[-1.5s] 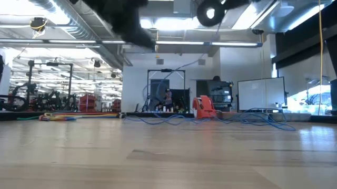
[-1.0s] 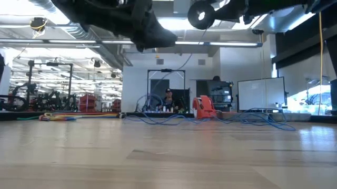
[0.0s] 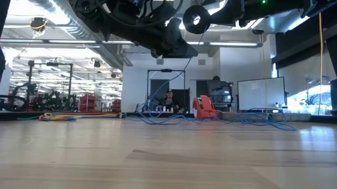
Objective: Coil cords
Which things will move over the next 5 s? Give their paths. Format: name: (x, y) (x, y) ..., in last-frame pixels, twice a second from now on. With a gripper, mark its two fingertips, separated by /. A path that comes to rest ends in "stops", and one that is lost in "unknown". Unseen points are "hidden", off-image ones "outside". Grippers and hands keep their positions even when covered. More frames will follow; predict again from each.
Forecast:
black spool: (196, 20) (197, 21) (197, 22) (194, 23) (191, 25) (187, 26) hidden hidden hidden hidden (198, 3)
blue cord: (194, 107) (194, 107) (194, 107) (195, 106) (196, 105) (198, 105) (201, 105) (204, 105) (205, 105) (206, 106) (210, 106)
robot's left gripper: (193, 54)/(197, 53) (192, 62)/(196, 62) (180, 67)/(180, 68) (170, 16)/(170, 16) (200, 13)/(200, 13) (199, 14)/(199, 13) (199, 11)/(199, 10) (198, 34)/(198, 34) (190, 54)/(191, 53) (158, 59)/(157, 57) (180, 26)/(181, 21)
robot's right gripper: (205, 21)/(205, 21) (205, 21)/(205, 21) (205, 21)/(205, 21) (200, 38)/(200, 38) (194, 42)/(194, 42) (194, 35)/(194, 35) (190, 26)/(190, 26) outside outside outside (200, 10)/(200, 10)

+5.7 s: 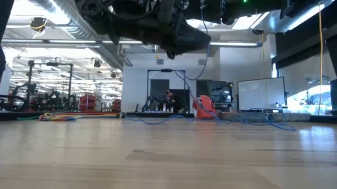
black spool: (191, 6) (190, 6) (190, 5) (186, 3) (187, 1) (186, 20) (186, 39) (181, 33) (197, 6) (198, 0) (196, 0)
blue cord: (210, 106) (210, 106) (209, 106) (204, 106) (200, 105) (200, 104) (201, 104) (204, 105) (206, 105) (208, 106) (209, 106)
robot's left gripper: (209, 42)/(210, 37) (210, 42)/(210, 41) (205, 53)/(205, 53) (181, 58)/(181, 58) (165, 38)/(166, 38) (166, 27)/(166, 27) (170, 13)/(170, 12) (192, 23)/(192, 23) (195, 38)/(195, 37) (190, 51)/(190, 51) (197, 43)/(200, 39)
robot's right gripper: (192, 17)/(192, 17) (191, 16)/(191, 16) (190, 15)/(190, 15) (189, 13)/(189, 13) (191, 11)/(191, 11) (193, 31)/(193, 31) (194, 47)/(194, 47) (188, 42)/(189, 42) (194, 12)/(194, 12) outside (195, 4)/(195, 4)

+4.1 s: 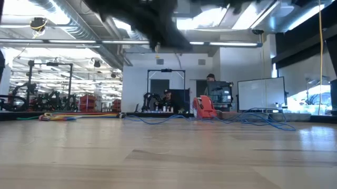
black spool: (200, 0) (198, 0) (195, 0) (193, 1) (192, 1) (192, 1) (192, 1) (187, 19) (186, 27) (184, 26) (182, 22)
robot's left gripper: (192, 48)/(192, 48) (190, 44)/(190, 44) (198, 50)/(202, 45) (198, 46)/(201, 39) (199, 61)/(203, 55) (194, 65)/(194, 65) (164, 37)/(164, 37) outside outside (209, 18)/(209, 18) (192, 13)/(192, 13)
robot's right gripper: outside outside (194, 3)/(194, 3) (194, 5)/(194, 5) (195, 5)/(195, 5) (195, 4)/(195, 4) (198, 4)/(198, 4) (194, 26)/(194, 26) (194, 38)/(194, 38) (190, 33)/(190, 33) (188, 27)/(188, 27)

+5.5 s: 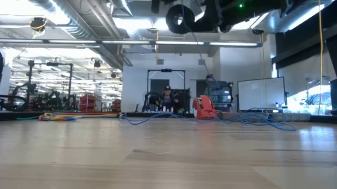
black spool: (180, 19) (180, 27) (188, 11) (186, 12) (184, 14) stops
robot's left gripper: outside (213, 19)/(213, 19) (203, 36)/(203, 36) (203, 31)/(205, 31) (175, 6)/(178, 3) (185, 8)/(188, 6) outside (190, 1)/outside (188, 1)/outside outside outside
robot's right gripper: (187, 30)/(187, 30) (188, 33)/(188, 33) (187, 21)/(187, 21) (187, 25)/(187, 25) stops

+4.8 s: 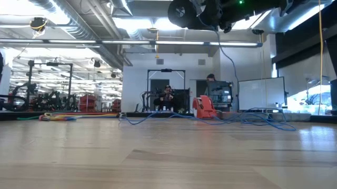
black spool: (182, 14) (183, 13) (184, 12) (185, 12) (185, 11) (186, 10) (191, 4) (195, 1) (188, 12) (181, 21) (182, 18)
blue cord: (215, 106) (215, 106) (215, 106) (215, 106) (215, 106) (214, 106) (211, 106) (208, 106) (208, 104) (211, 105) (213, 106)
robot's left gripper: outside outside (191, 24)/(194, 21) (203, 26)/(206, 23) (203, 16)/(206, 12) (203, 26)/(204, 26) (194, 61)/(194, 61) (175, 51)/(175, 51) outside outside (201, 24)/(201, 24)
robot's right gripper: (187, 27)/(187, 27) (187, 27)/(187, 27) (187, 23)/(187, 24) (186, 24)/(186, 24) (186, 23)/(186, 23) (185, 22)/(185, 22) outside (200, 6)/(200, 6) (193, 29)/(193, 29) (188, 35)/(188, 35) (187, 33)/(187, 33)

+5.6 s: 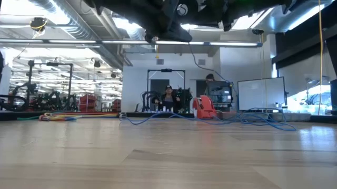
black spool: (184, 10) (188, 5) (187, 2) (187, 2) (187, 2) (186, 5) (184, 9) (182, 15) (182, 20) (182, 23) (183, 11)
blue cord: (212, 106) (212, 106) (211, 106) (211, 106) (211, 107) (207, 105) (202, 104) (200, 103) (203, 103) (207, 106) (205, 104)
robot's left gripper: (190, 46)/(190, 46) (194, 31)/(194, 31) (188, 39)/(191, 37) (199, 48)/(203, 46) (202, 51)/(206, 49) (195, 59)/(195, 59) (158, 22)/(159, 22) outside outside (201, 20)/(201, 20) (198, 23)/(198, 23)
robot's right gripper: (188, 18)/(188, 18) (188, 13)/(188, 13) (187, 13)/(187, 13) (186, 14)/(186, 14) (186, 14)/(186, 14) (187, 16)/(187, 16) (188, 18)/(188, 18) (188, 32)/(188, 32) (188, 35)/(188, 35) (187, 34)/(187, 34) (182, 22)/(182, 22)

